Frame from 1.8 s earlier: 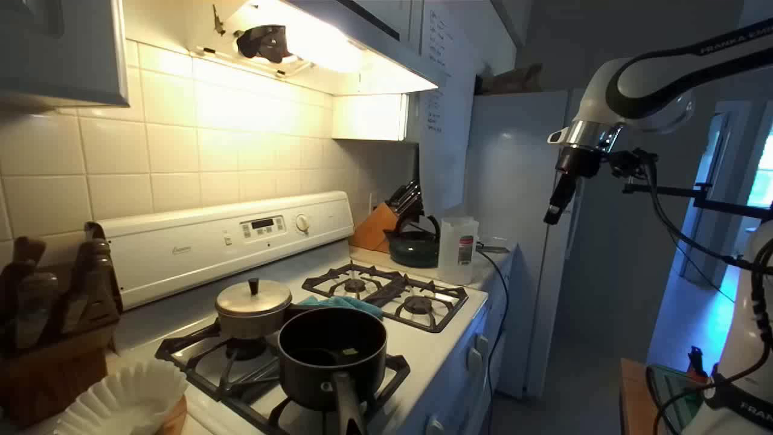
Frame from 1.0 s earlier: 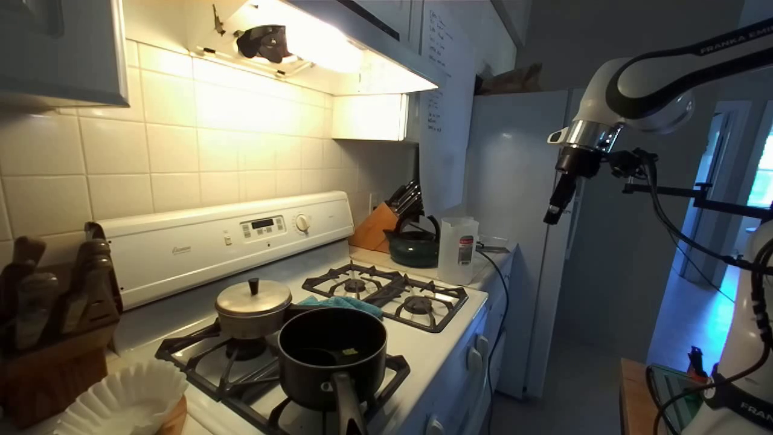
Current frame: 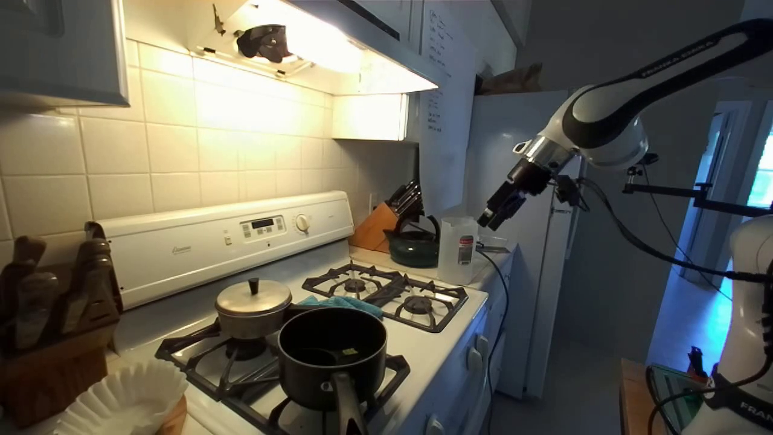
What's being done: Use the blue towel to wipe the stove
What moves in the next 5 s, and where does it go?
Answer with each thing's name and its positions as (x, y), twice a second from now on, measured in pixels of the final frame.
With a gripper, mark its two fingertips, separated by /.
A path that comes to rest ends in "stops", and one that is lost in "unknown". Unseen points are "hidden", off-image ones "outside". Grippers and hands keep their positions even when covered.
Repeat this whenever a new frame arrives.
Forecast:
blue towel: (342, 307) (342, 307) (342, 307) (342, 307) (342, 307) (342, 307) (342, 307) (342, 307) (341, 306) (328, 291) (320, 263)
gripper: (491, 228)/(481, 225) (456, 254)/(440, 251) (434, 257)/(416, 256) (428, 269)/(404, 268) (409, 298)/(379, 294) (377, 288)/(345, 280) (370, 303)/(338, 294) (366, 316)/(341, 310) (354, 317)/(346, 315) (341, 282)/(337, 281) (327, 228)/(324, 225)

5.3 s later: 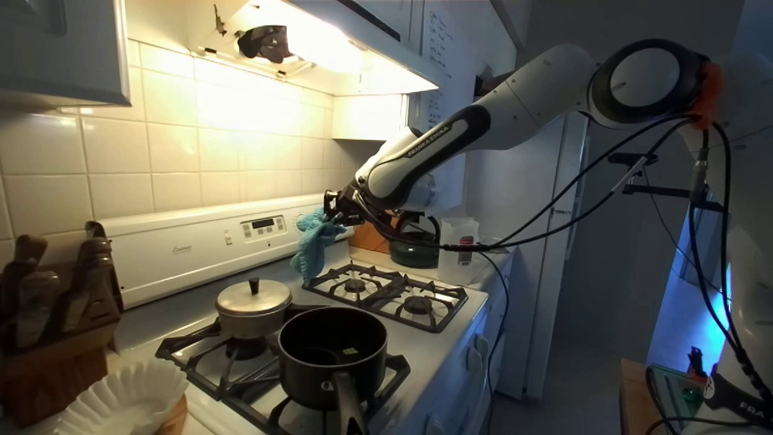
blue towel: (314, 244) (307, 238) (297, 228) (307, 234) (298, 228) (308, 208) (307, 208) (305, 208) (287, 212) (253, 226) (251, 228)
gripper: (327, 227)/(323, 224) (320, 223)/(316, 221) (311, 216)/(307, 214) (319, 220)/(316, 217) (308, 210)/(305, 208) (330, 190)/(328, 187) (343, 204)/(340, 202) (311, 207)/(309, 204) (287, 196)/(285, 193) (240, 206)/(238, 202) (254, 206)/(251, 202)

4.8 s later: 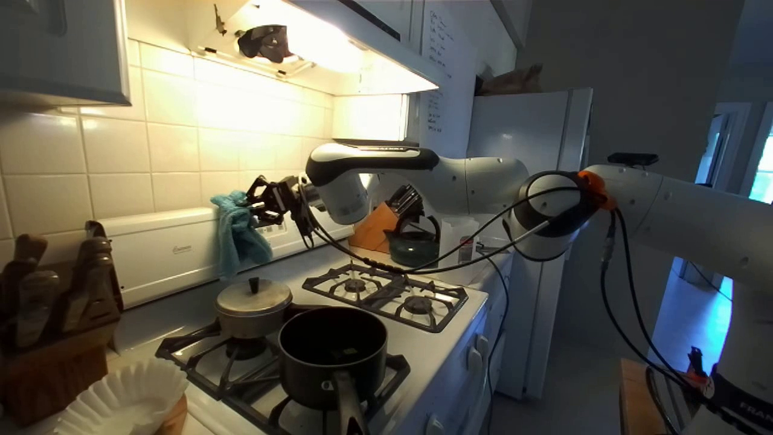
blue towel: (239, 234) (268, 219) (315, 211) (350, 217) (339, 241) (333, 254) (332, 259) (337, 265) (334, 266) (314, 270) (293, 275)
gripper: (240, 213)/(237, 209) (275, 192)/(273, 189) (328, 196)/(326, 194) (368, 205)/(365, 203) (345, 229)/(343, 227) (333, 237)/(330, 235) (339, 251)/(337, 248) (348, 258)/(346, 256) (349, 260)/(347, 257) (318, 269)/(316, 266) (284, 277)/(282, 274)

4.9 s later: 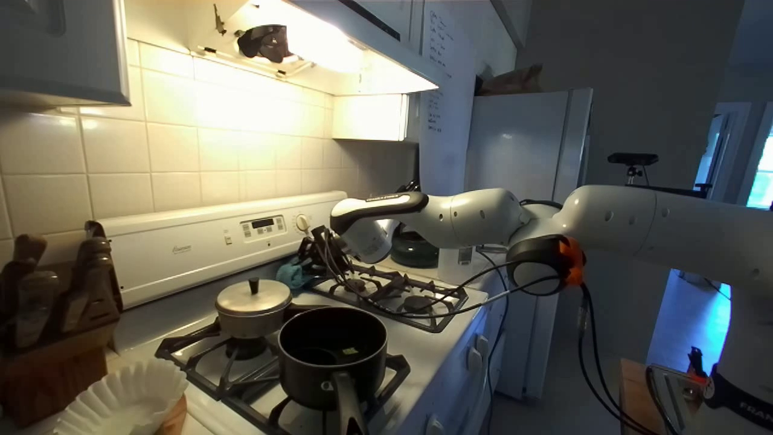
blue towel: (296, 274) (284, 278) (291, 275) (320, 266) (337, 261) (322, 263) (314, 270) (311, 276) (316, 278) (314, 282) (313, 284)
gripper: (295, 272)/(293, 269) (275, 294)/(272, 291) (294, 269)/(292, 266) (332, 250)/(330, 248) (358, 247)/(355, 245) (330, 251)/(328, 248) (308, 256)/(305, 253) (321, 260)/(318, 258) (323, 262)/(313, 258) (326, 252)/(303, 241) (325, 254)/(298, 243)

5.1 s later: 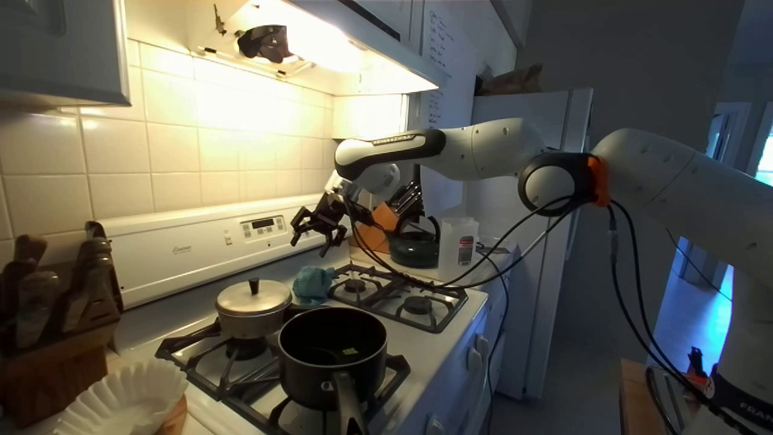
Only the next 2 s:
gripper: (321, 256)/(295, 246) (324, 258)/(296, 248) (348, 265)/(318, 256) (374, 273)/(342, 265) (411, 280)/(378, 270)

